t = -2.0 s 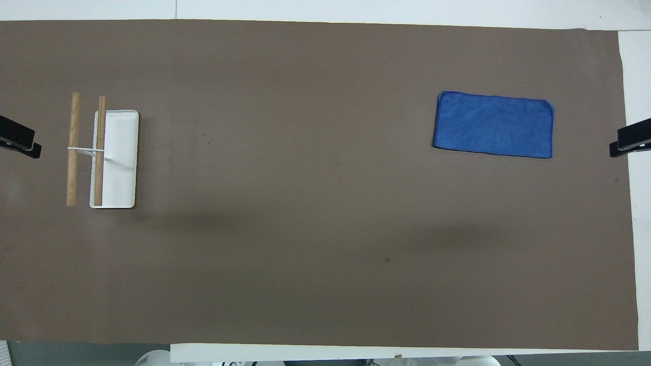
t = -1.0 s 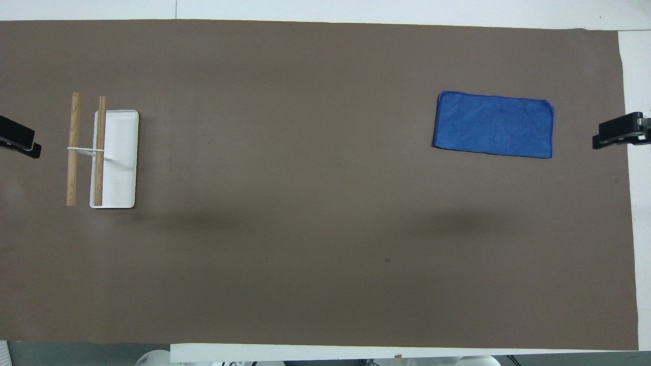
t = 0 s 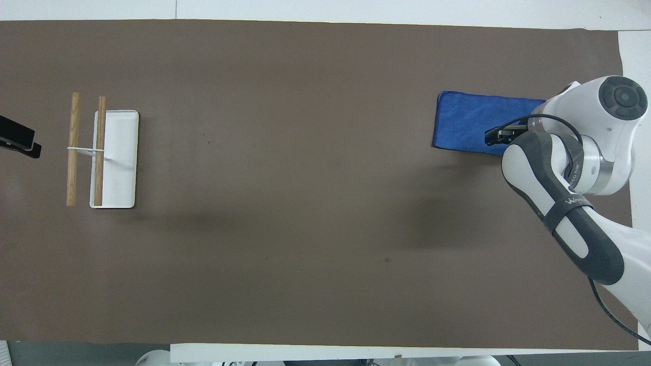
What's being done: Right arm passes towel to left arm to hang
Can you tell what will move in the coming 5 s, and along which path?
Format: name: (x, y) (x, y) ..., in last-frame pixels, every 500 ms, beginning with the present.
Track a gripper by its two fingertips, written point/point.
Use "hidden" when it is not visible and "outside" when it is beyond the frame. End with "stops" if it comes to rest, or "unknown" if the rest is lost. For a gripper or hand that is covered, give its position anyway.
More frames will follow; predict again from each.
blue towel: (493, 124) (493, 124) (493, 125) (490, 126) (470, 131) (359, 156) (259, 165) (208, 172) (199, 175) stops
robot's left gripper: (23, 150)/outside (23, 150)/outside (23, 150)/outside (23, 150)/outside (23, 150)/outside (23, 150)/outside (48, 133)/outside (117, 112)/(84, 150) (124, 93)/(104, 136) (154, 92)/(139, 126) (158, 95)/(147, 120)
robot's right gripper: (522, 143)/(488, 142) (513, 143)/(481, 144) (505, 144)/(483, 145) (493, 144)/(491, 144) (486, 133)/(484, 133) (372, 146)/(370, 145) (261, 154)/(259, 152) (213, 166)/(212, 164) (210, 164)/(209, 161) stops

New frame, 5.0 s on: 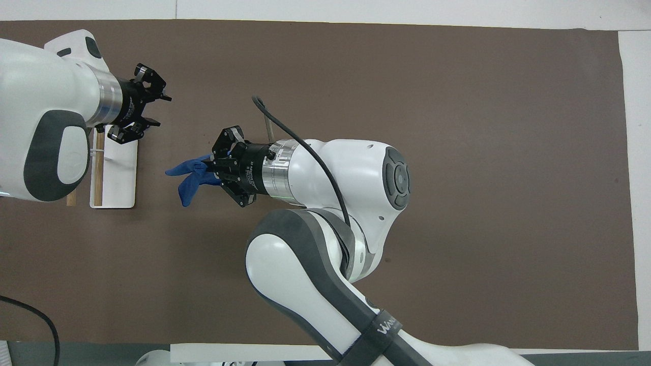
blue towel: (196, 176) (197, 176) (198, 177) (199, 178) (200, 178) (202, 177) (206, 174) (186, 153) (126, 146) (72, 137) (81, 139)
robot's left gripper: (158, 96)/(148, 120) (164, 112)/(153, 135) (162, 127)/(149, 150) (176, 157)/(160, 178) (175, 164)/(166, 178) (172, 168)/(171, 168) (161, 151)/(161, 151) (138, 128)/(138, 129) (48, 110)/(47, 111) outside outside
robot's right gripper: (205, 166)/(205, 164) (206, 167)/(206, 164) (207, 167)/(206, 164) (208, 168)/(207, 165) (208, 168)/(207, 165) (208, 168)/(208, 165) (214, 171)/(210, 159) (296, 138)/(277, 98) (410, 120)/(376, 98) (515, 122)/(467, 116) (604, 150)/(546, 144)

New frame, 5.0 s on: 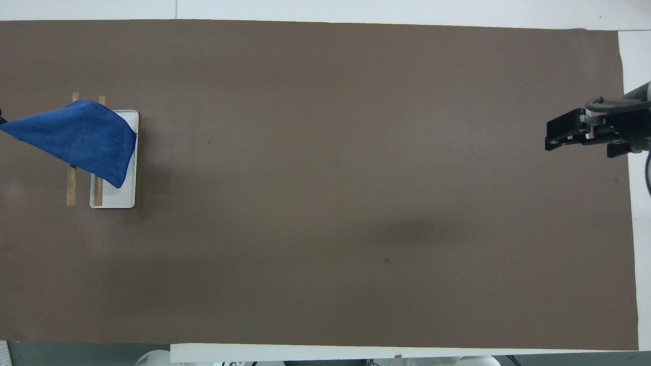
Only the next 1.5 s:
blue towel: (82, 139) (82, 139) (94, 141) (99, 141)
robot's left gripper: outside outside outside (14, 136)/outside
robot's right gripper: (608, 151)/(549, 144) outside/(610, 143) outside/(615, 152) outside/(608, 154)

